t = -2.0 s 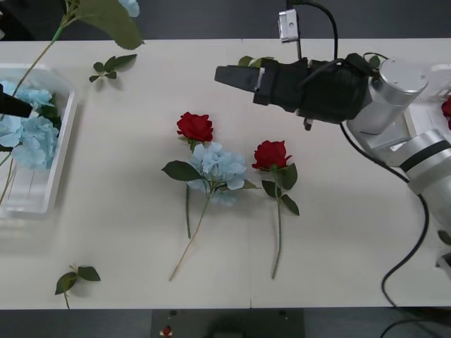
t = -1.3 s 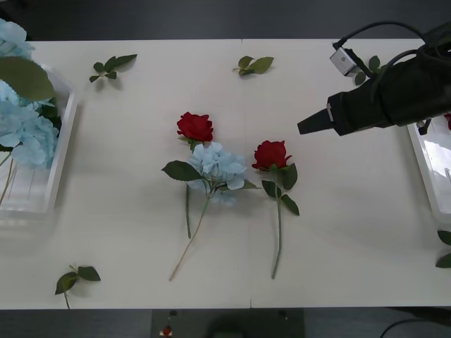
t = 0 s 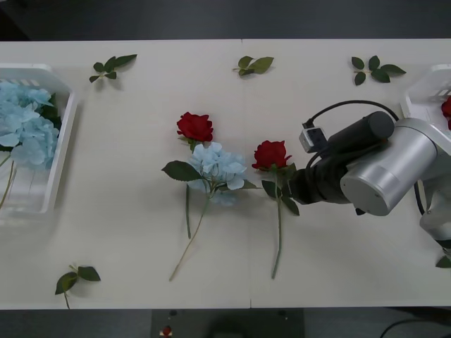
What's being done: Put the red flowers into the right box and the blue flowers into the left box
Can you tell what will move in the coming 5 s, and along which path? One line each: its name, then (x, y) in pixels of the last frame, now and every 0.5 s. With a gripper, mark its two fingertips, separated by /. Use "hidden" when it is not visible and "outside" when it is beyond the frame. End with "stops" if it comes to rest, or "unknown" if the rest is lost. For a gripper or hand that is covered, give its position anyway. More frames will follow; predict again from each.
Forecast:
red rose with leaves: (276, 187) (276, 187) (276, 187) (276, 187) (278, 187) (282, 181) (323, 153) (378, 123) hidden hidden hidden
red rose with bare stem: (193, 152) (193, 152) (193, 152) (193, 152) (193, 152) (193, 152) (193, 152) (193, 152) (193, 152) (185, 152) (177, 129)
robot's left gripper: outside (15, 162)/outside (101, 159)/(55, 155) (157, 153)/(117, 153) (176, 145)/(139, 146) (191, 152)/(155, 149) (195, 162)/(159, 156) (196, 165)/(161, 158) (198, 160)/(173, 155) (185, 157)/(185, 157) (175, 128)/(175, 127)
robot's right gripper: (285, 191)/(323, 182) (275, 192)/(312, 185) (266, 199)/(302, 192) (259, 200)/(294, 194) (271, 198)/(282, 196) (278, 195)/(278, 195) (306, 163)/(306, 163) (439, 114)/(439, 114) outside outside outside

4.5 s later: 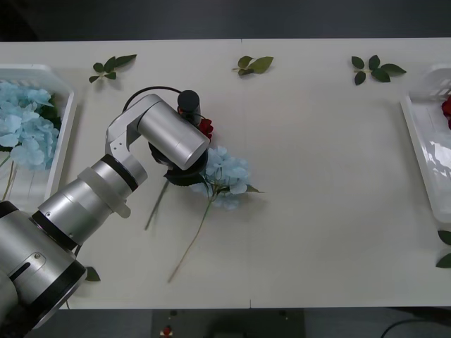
red rose with bare stem: (185, 152) (177, 129) (168, 106) (194, 75) (219, 52) (238, 56) (241, 61) stops
robot's left gripper: (185, 157)/(185, 157) (175, 128)/(175, 127) (166, 115)/(166, 115) (194, 98)/(194, 98) (229, 70)/(228, 70) (245, 75)/(245, 75) stops
robot's right gripper: outside outside outside outside (381, 123)/(409, 128) (367, 119)/(370, 126) (333, 145)/(322, 136) (278, 159)/(270, 146) (231, 146)/(234, 136) (219, 134)/(223, 128) (221, 131)/(222, 131)

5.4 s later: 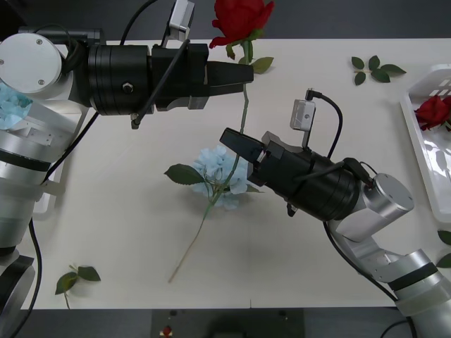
red rose with bare stem: (240, 61) (244, 58) (317, 65) (403, 82) hidden hidden hidden hidden hidden hidden hidden
blue hydrangea: (212, 187) (212, 187) (212, 187) (212, 187) (212, 187) (212, 187) (212, 187) (212, 187) (212, 187) (214, 183) (209, 153)
robot's left gripper: (251, 73)/(244, 82) (255, 68)/(241, 86) (241, 68)/(227, 86) (188, 136)/(169, 134) (152, 179)/(125, 160) (171, 205)/(144, 177) (205, 226)/(178, 198) (213, 233)/(185, 207) (208, 236)/(187, 215) (199, 229)/(199, 229) (197, 198)/(197, 198)
robot's right gripper: (221, 131)/(222, 131) (226, 128)/(227, 127) (302, 117)/(303, 117) (416, 126)/(417, 126) outside outside outside outside outside (403, 132)/(421, 123) (330, 141)/(334, 119)

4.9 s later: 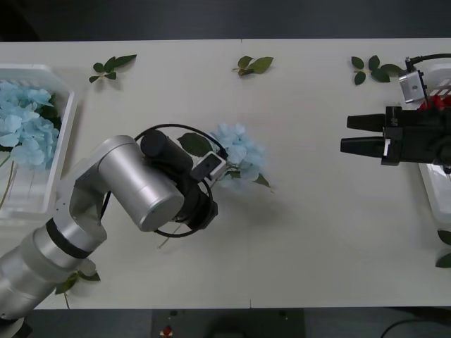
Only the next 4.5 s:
blue hydrangea: (223, 164) (152, 111) (50, 79) (10, 74) (12, 85) (15, 96) (30, 104) stops
robot's left gripper: (202, 207)/(201, 206) (139, 164)/(139, 164) (32, 127)/(32, 127) outside outside outside outside (28, 130)/(13, 110) (84, 146)/(87, 112) (113, 170)/(123, 132)
robot's right gripper: (342, 142)/(347, 122) (269, 136)/(271, 110) (248, 142)/(246, 112) stops

